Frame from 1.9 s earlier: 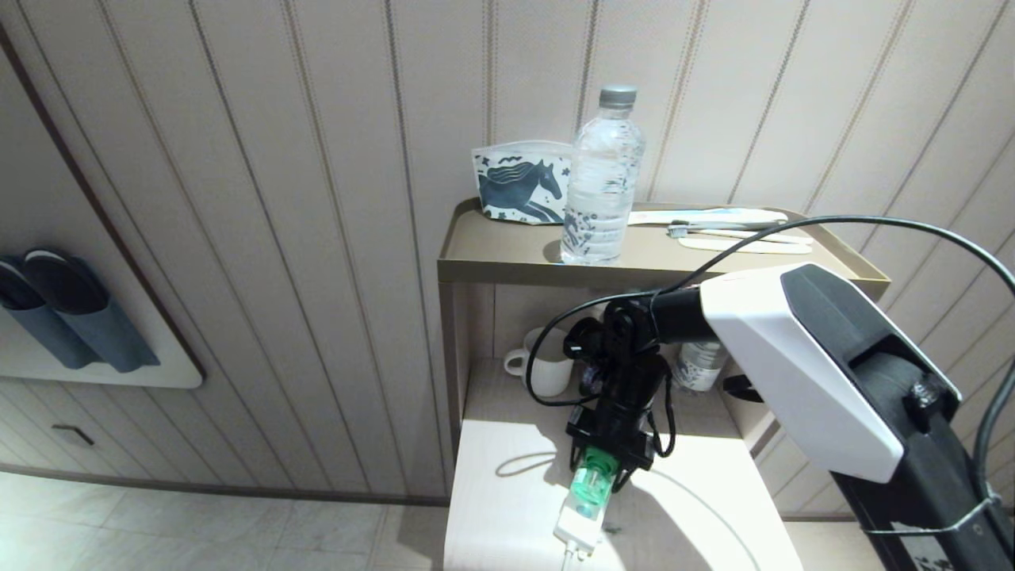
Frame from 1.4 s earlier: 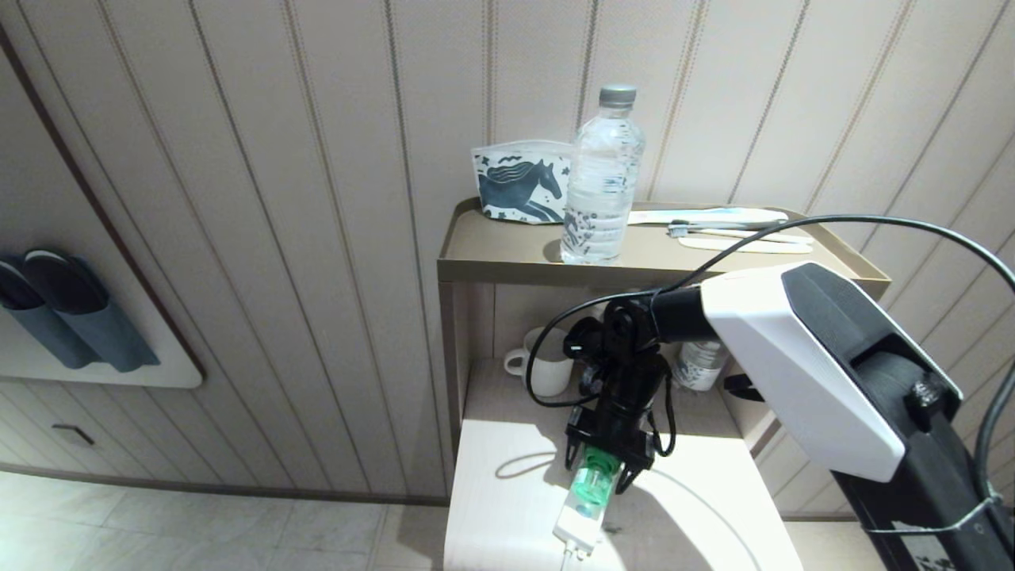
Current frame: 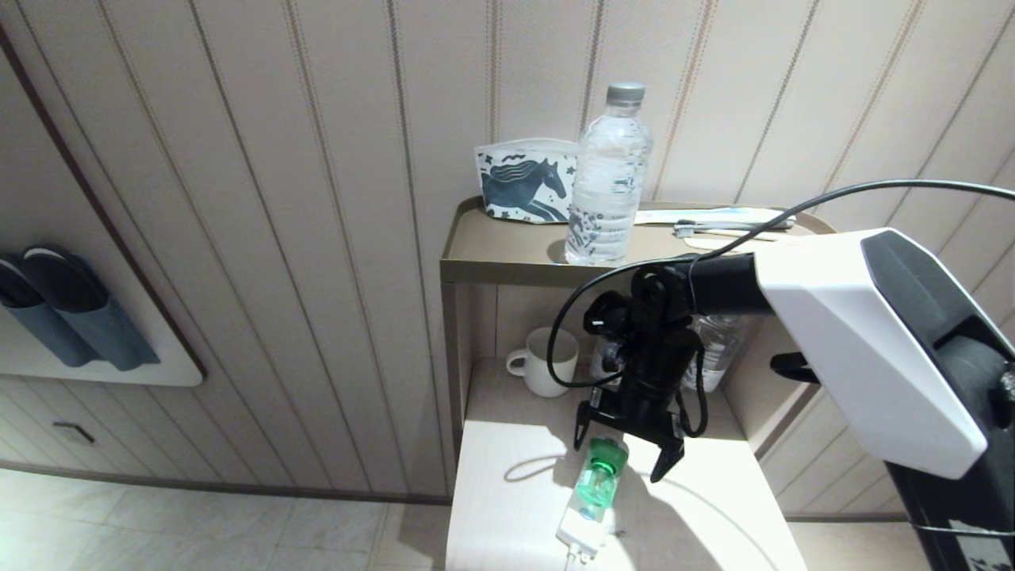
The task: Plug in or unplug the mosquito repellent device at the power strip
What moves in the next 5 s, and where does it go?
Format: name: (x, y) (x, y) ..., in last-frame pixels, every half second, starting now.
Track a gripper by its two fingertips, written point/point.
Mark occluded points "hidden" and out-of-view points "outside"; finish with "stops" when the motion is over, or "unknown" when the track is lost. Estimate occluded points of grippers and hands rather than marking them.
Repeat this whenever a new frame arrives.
robot's right gripper: (589, 432)/(662, 466) (614, 446)/(694, 484) (602, 439)/(682, 475) (594, 439)/(663, 468) (628, 460)/(632, 461) (627, 454)/(630, 455) (623, 456)/(625, 457) (612, 475)/(615, 476) (612, 498)/(615, 499) (622, 493)/(625, 493) (687, 454)/(691, 454)

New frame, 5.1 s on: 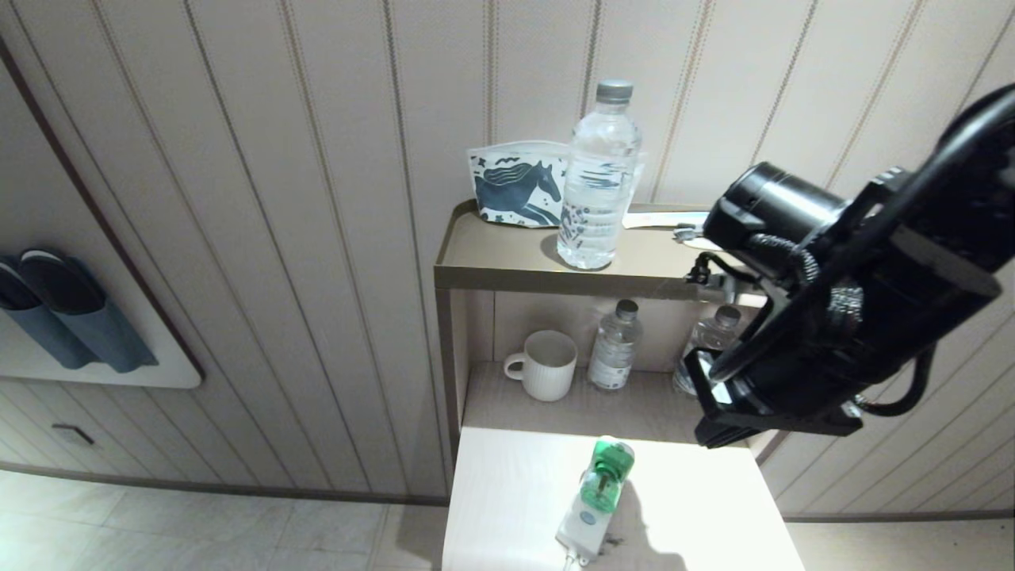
robot's right gripper: (704, 441)/(708, 442) (860, 386)/(864, 386) outside outside outside outside outside outside outside stops

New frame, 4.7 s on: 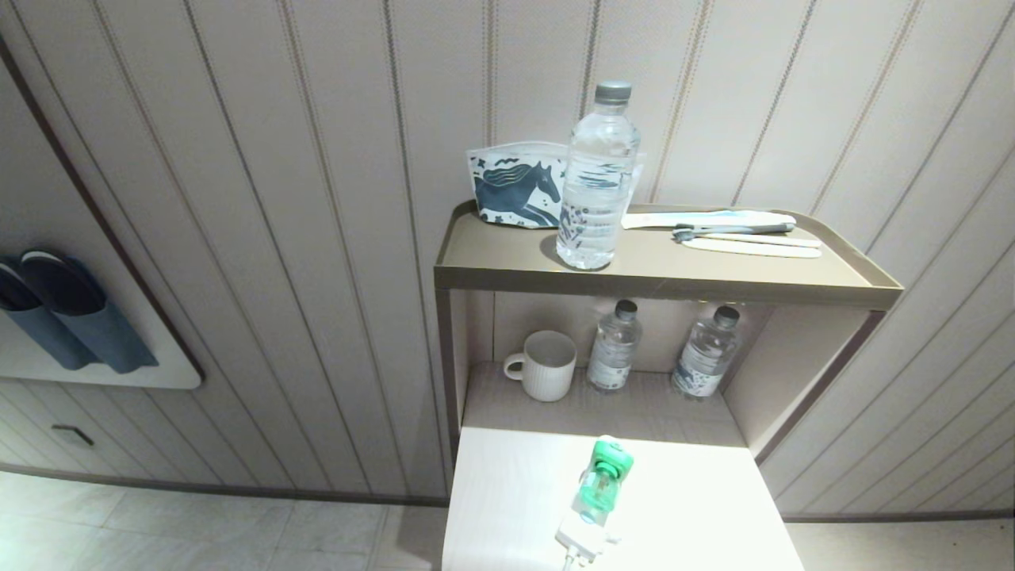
robot's right gripper: outside outside outside outside outside outside outside outside (820, 481)/(835, 474) (671, 469)/(750, 463) (595, 478)/(688, 491)

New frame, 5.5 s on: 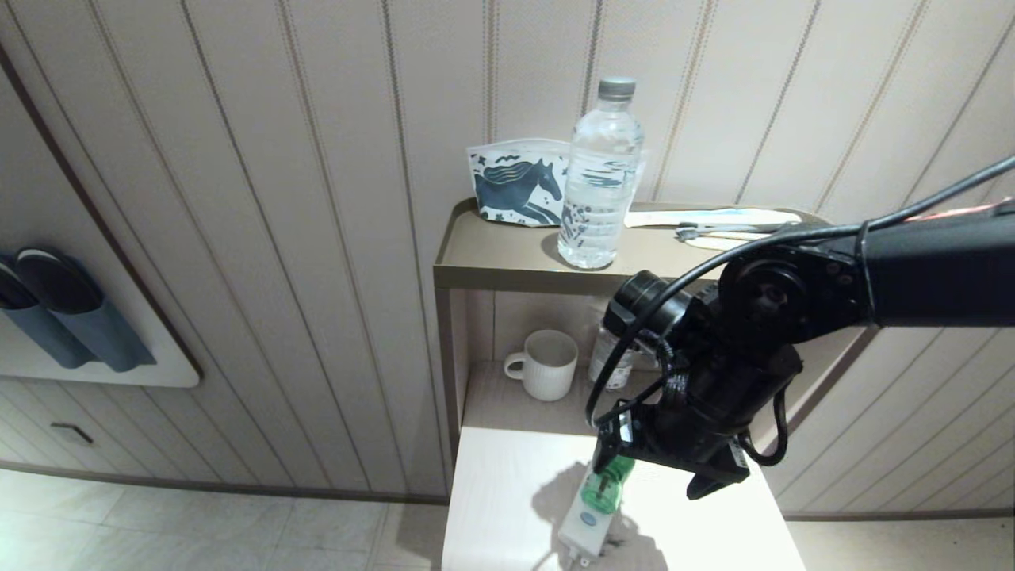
robot's left gripper: outside outside outside outside outside outside outside outside outside outside (367, 453)/(368, 453)
robot's right gripper: (596, 469)/(688, 491) (582, 464)/(671, 491) (584, 455)/(666, 484) (577, 452)/(654, 481) (575, 449)/(649, 477) (573, 453)/(647, 480) (571, 452)/(644, 479) (586, 456)/(625, 471) (586, 456)/(625, 470) (582, 446)/(621, 460) (580, 438)/(618, 452)

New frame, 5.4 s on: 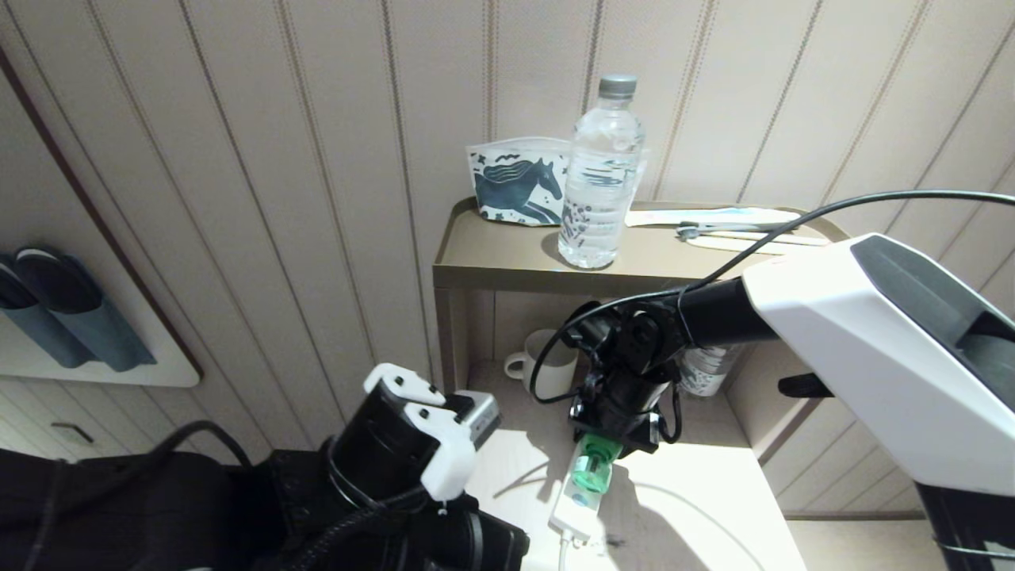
robot's left gripper: (528, 554)/(530, 555) (571, 563)/(573, 564) outside (585, 551)/(586, 552) (566, 521)/(568, 522) (569, 510)/(570, 511) (567, 509)/(568, 510) (567, 519)/(569, 520) stops
robot's right gripper: (578, 437)/(616, 451) (576, 440)/(614, 454) (571, 438)/(607, 452) (568, 441)/(605, 454) (568, 440)/(604, 454) (566, 441)/(602, 454) (564, 441)/(600, 455) (561, 436)/(597, 449) (559, 431)/(595, 445) (557, 427)/(593, 441) (555, 423)/(591, 437)

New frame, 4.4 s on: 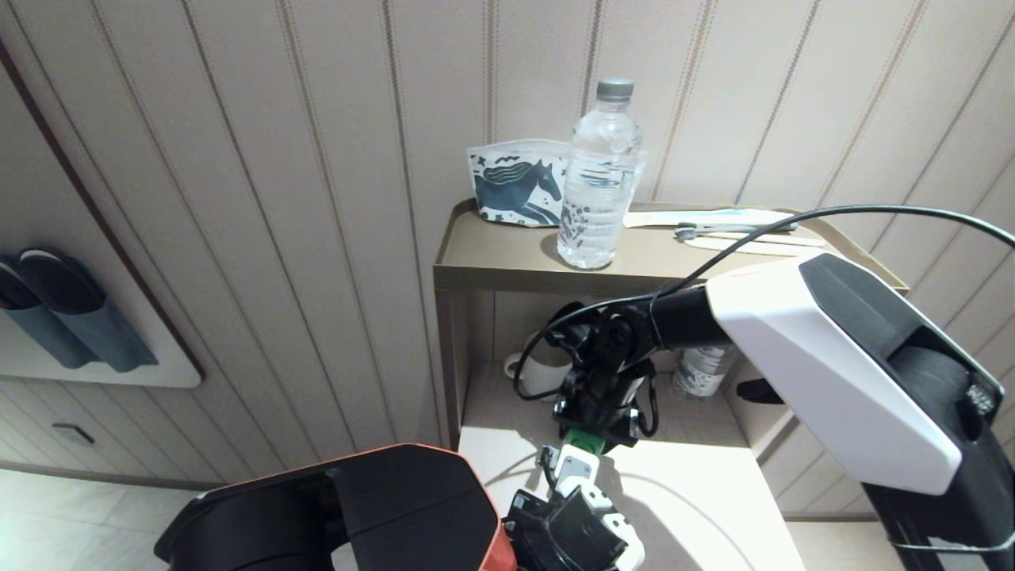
green mosquito repellent device: (584, 455) (582, 451) (581, 453) (580, 454) (580, 454) (583, 454) (593, 454) (597, 464) (601, 474) (603, 515) (631, 536)
robot's left gripper: (567, 518)/(569, 519) (566, 519)/(568, 520) (566, 519)/(568, 520) (567, 519)/(568, 520) (566, 519)/(568, 520) (567, 519)/(569, 520) (570, 503)/(571, 503) (550, 477)/(551, 477) (504, 496)/(506, 497) (435, 505)/(437, 506) (305, 485)/(307, 485)
robot's right gripper: (559, 429)/(594, 442) (555, 423)/(591, 437) (554, 427)/(591, 440) (564, 444)/(602, 447) (561, 441)/(599, 442) (561, 431)/(600, 433) (570, 424)/(610, 428) (577, 421)/(619, 425) (577, 446)/(619, 449) (570, 486)/(614, 487) (592, 497)/(641, 496)

